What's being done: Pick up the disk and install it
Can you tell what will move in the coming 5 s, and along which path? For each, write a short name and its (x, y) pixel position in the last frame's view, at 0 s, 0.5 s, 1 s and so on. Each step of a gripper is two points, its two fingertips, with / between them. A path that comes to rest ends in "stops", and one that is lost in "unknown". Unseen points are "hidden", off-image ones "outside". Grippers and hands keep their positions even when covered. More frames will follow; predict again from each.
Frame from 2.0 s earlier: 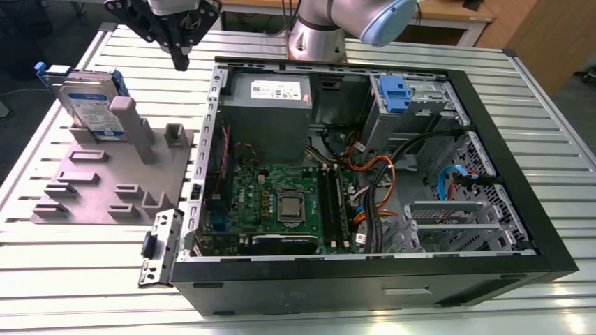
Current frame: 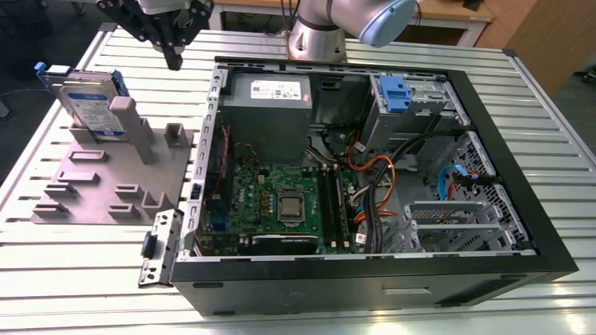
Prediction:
gripper: (180, 67)/(179, 67) (178, 67)/(178, 67) (176, 66)/(175, 66) (175, 66)/(175, 66) (174, 66)/(173, 66) (172, 66)/(171, 66) (169, 66)/(169, 66) stops

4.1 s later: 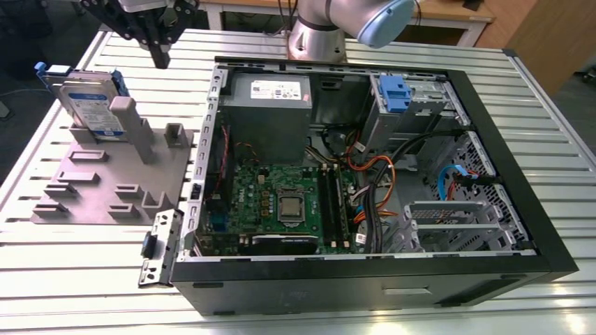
gripper: (167, 66)/(166, 66) (166, 66)/(166, 66) (166, 66)/(166, 66) (166, 66)/(165, 66) (164, 66)/(164, 66) (161, 65)/(161, 65) (158, 65)/(157, 65) (156, 64)/(156, 64) stops

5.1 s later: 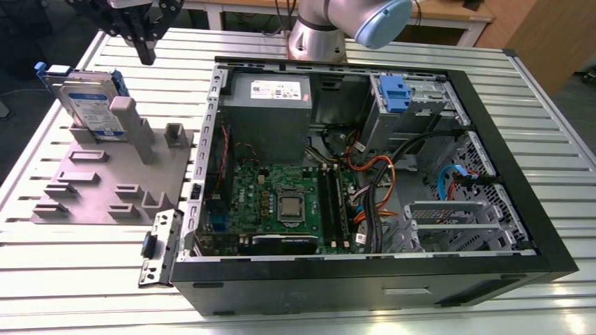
gripper: (153, 62)/(152, 62) (147, 61)/(146, 61) (140, 60)/(139, 60) (134, 60)/(134, 60) (132, 60)/(132, 60) (132, 60)/(131, 60) (130, 60)/(130, 60) (120, 59)/(120, 59) stops

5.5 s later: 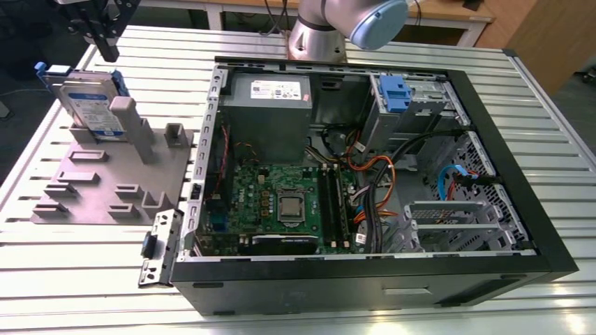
gripper: (116, 59)/(116, 59) (116, 59)/(116, 59) (114, 59)/(114, 59) (114, 59)/(114, 59) (114, 59)/(113, 59) (114, 59)/(113, 59) (112, 59)/(112, 59) (105, 59)/(105, 59) (98, 57)/(97, 57) (85, 57)/(84, 57) (69, 58)/(69, 58)

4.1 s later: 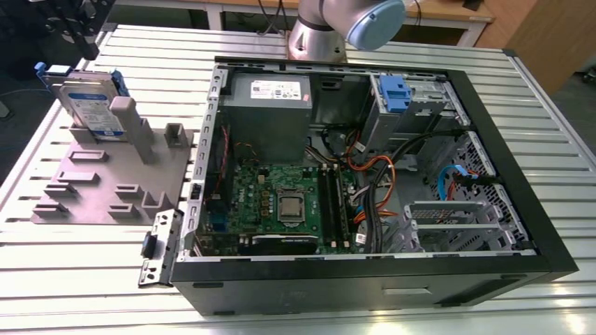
gripper: (96, 57)/(95, 57) (82, 58)/(81, 58) (67, 59)/(66, 59) (62, 59)/(61, 59) (55, 59)/(54, 59) stops

